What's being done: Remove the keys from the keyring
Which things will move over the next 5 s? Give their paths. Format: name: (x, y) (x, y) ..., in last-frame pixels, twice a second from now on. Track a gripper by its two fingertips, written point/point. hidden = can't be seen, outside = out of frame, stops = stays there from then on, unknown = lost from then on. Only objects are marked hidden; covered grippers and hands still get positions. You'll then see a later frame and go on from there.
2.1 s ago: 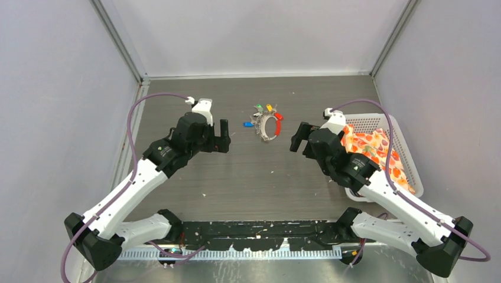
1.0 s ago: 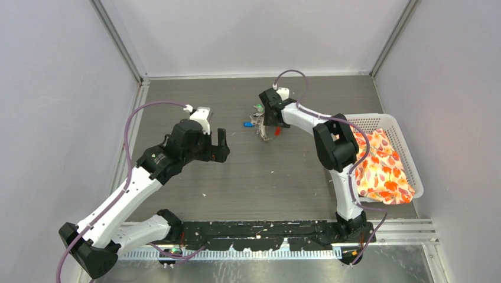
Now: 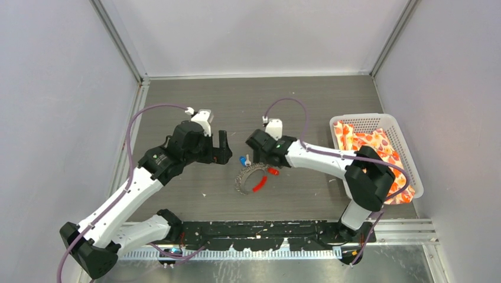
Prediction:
robot's left gripper: (208, 150)/(231, 153) (224, 164)/(239, 164) (254, 176)/(265, 179) (261, 179)/(269, 183) (262, 180)/(265, 182) (264, 180)/(266, 182) (264, 180)/(267, 182) (259, 178)/(260, 178) (248, 169)/(256, 166) (245, 171)/(253, 165) (241, 181)/(256, 187)
robot's right gripper: (260, 157)/(278, 157) (267, 168)/(280, 168) (287, 173)/(296, 175) (294, 173)/(303, 176) (285, 173)/(294, 176) (269, 166)/(277, 171) (267, 170)/(272, 174) (268, 171)/(268, 171) (266, 170)/(266, 170) (263, 171)/(263, 171) (262, 168)/(262, 168)

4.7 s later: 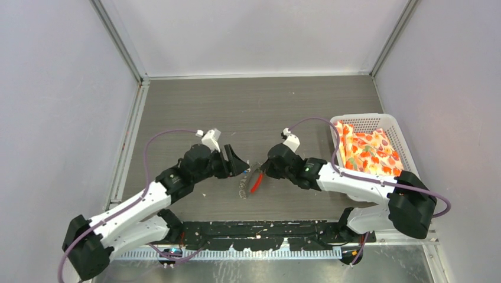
large metal keyring with red handle and tagged keys: (252, 181) (253, 181) (253, 180) (252, 174) (251, 166) (245, 175) (236, 184) (236, 184) (234, 183) (233, 184) (243, 184)
robot's left gripper: (237, 167)/(248, 166) (241, 183)/(256, 191) (248, 180)/(260, 188) (251, 177)/(251, 177) (250, 157)/(250, 158) (241, 173)/(242, 174) (234, 181)/(235, 182) (234, 181)/(235, 182) (233, 180)/(234, 181) (231, 181)/(231, 182) (240, 182)/(240, 183)
robot's right gripper: (263, 168)/(263, 168) (262, 170)/(262, 170) (262, 170)/(262, 170) (259, 162)/(272, 170) (274, 153)/(293, 153) (274, 176)/(283, 165) (267, 185)/(272, 173) (259, 187)/(262, 174) (259, 181)/(260, 178) (263, 181)/(263, 180) (267, 171)/(268, 170)

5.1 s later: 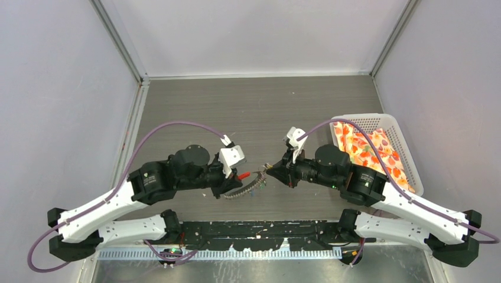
large metal keyring with red handle and tagged keys: (244, 184) (242, 181) (237, 178) (233, 177) (232, 178) (231, 181) (230, 182) (230, 183) (231, 184) (231, 182) (238, 178)
robot's left gripper: (242, 182)/(242, 183) (241, 180)/(242, 180) (230, 174)/(230, 175) (227, 173)/(228, 174) (229, 176)/(229, 177) (227, 179)/(227, 180) (227, 180)/(227, 181) (227, 181)/(227, 182) (226, 182)/(226, 183) (225, 180)/(226, 181) (231, 176)/(232, 177)
robot's right gripper: (268, 170)/(268, 169) (264, 164)/(265, 163) (259, 162)/(260, 161) (254, 169)/(254, 168) (253, 167)/(253, 166) (254, 171)/(255, 170) (253, 175)/(254, 174) (254, 178)/(254, 177) (256, 171)/(256, 170) stops

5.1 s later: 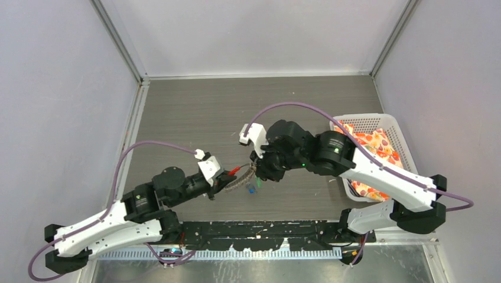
large metal keyring with red handle and tagged keys: (240, 177) (245, 182) (245, 184) (245, 183) (247, 183) (248, 186) (249, 187) (249, 186) (247, 185) stops
robot's left gripper: (236, 174)/(236, 175) (238, 176)/(240, 178) (232, 172)/(242, 179) (242, 171)/(251, 182) (248, 166)/(256, 180) (253, 171)/(259, 183) (252, 170)/(257, 179) (253, 171)/(257, 178) (254, 172)/(256, 175) (250, 169)/(251, 170) (251, 175)/(252, 176)

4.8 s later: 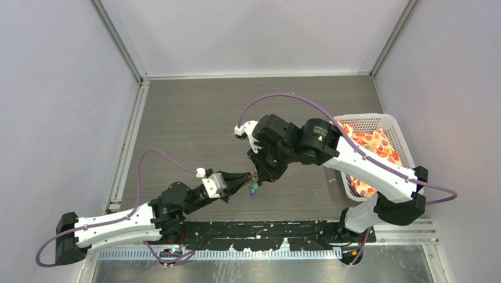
large metal keyring with red handle and tagged keys: (243, 184) (245, 186) (246, 186) (244, 183) (241, 175) (238, 168) (238, 162) (238, 162) (238, 163) (232, 166) (235, 167)
robot's left gripper: (251, 173)/(251, 174) (252, 182)/(252, 183) (254, 181)/(254, 182) (252, 177)/(253, 178) (249, 165)/(249, 166) (248, 162)/(249, 163) (251, 159)/(251, 160) (249, 159)/(249, 161) (251, 162)/(251, 163) (242, 164)/(243, 165) (245, 168)/(245, 169)
robot's right gripper: (261, 178)/(262, 178) (260, 182)/(261, 181) (259, 183)/(260, 182) (260, 182)/(261, 181) (259, 183)/(259, 183) (256, 179)/(257, 178) (259, 174)/(259, 174) (261, 174)/(262, 173) (256, 178)/(257, 177) (262, 175)/(267, 167) (251, 171)/(256, 160)

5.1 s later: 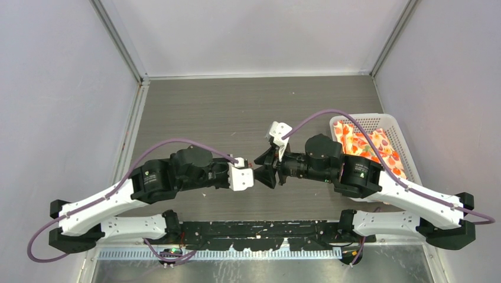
robot's left gripper: (246, 168)/(246, 169) (249, 166)/(249, 167) (249, 167)/(249, 169) (248, 168)/(249, 169) (247, 160)/(248, 162) (247, 153)/(248, 154) (247, 154)/(247, 156) (247, 156)/(248, 158) (247, 157)/(248, 158) (246, 156)/(247, 158) (243, 151)/(244, 152)
robot's right gripper: (249, 174)/(254, 162) (246, 173)/(252, 162) (251, 168)/(252, 165) (251, 169)/(251, 169) (248, 161)/(248, 161) (241, 155)/(245, 150) (243, 161)/(246, 155) (244, 165)/(248, 160) (246, 162)/(246, 162) (251, 158)/(251, 158) (244, 152)/(244, 152)

